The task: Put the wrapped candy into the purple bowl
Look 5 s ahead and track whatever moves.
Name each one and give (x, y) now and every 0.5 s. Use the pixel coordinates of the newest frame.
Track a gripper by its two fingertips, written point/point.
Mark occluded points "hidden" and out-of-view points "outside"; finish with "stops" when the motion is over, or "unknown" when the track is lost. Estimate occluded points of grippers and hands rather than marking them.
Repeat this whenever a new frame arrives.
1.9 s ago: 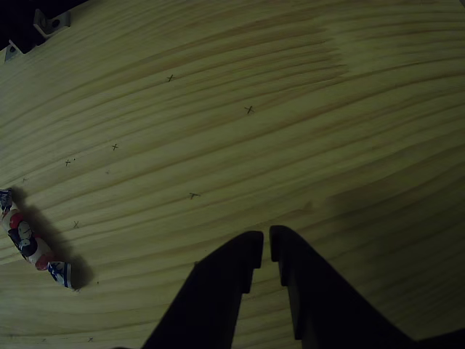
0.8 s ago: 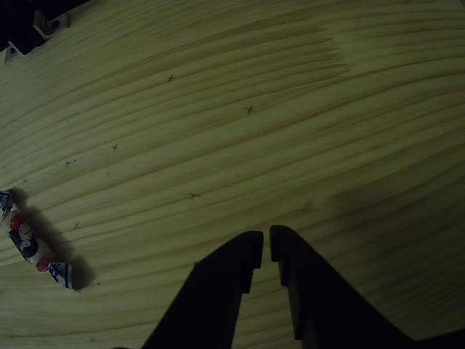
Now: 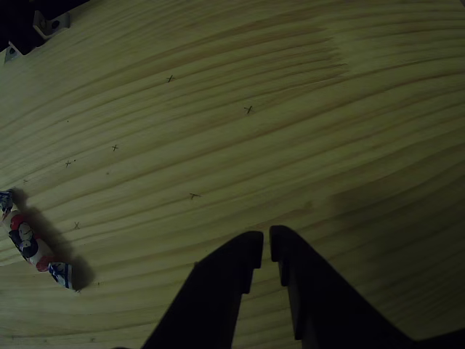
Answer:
wrapped candy: (31, 241) (33, 237) (40, 260) (96, 244) (153, 227) (205, 214) (252, 208) (233, 224) (222, 230) (218, 222) (214, 225)
black robot gripper: (257, 233)/(276, 227) (257, 233)/(276, 227) (257, 233)/(276, 227) (257, 233)/(276, 227) (257, 233)/(276, 227) (252, 232)/(276, 227) (239, 230)/(277, 227) (189, 230)/(276, 227) (156, 229)/(276, 227) (155, 229)/(276, 227) (170, 228)/(276, 226)

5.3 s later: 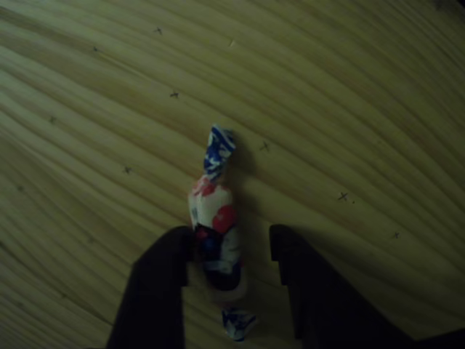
wrapped candy: (218, 234) (250, 233) (249, 234) (250, 235) (250, 233) (250, 233) (249, 232) (210, 243) (114, 272) hidden hidden
black robot gripper: (187, 228)/(276, 226) (220, 228)/(277, 227) (221, 230)/(277, 228) (221, 231)/(277, 228) (221, 230)/(277, 228) (221, 230)/(277, 227) (219, 230)/(277, 227) (226, 232)/(276, 227) (251, 232)/(276, 227) (257, 233)/(276, 227) (257, 233)/(276, 228)

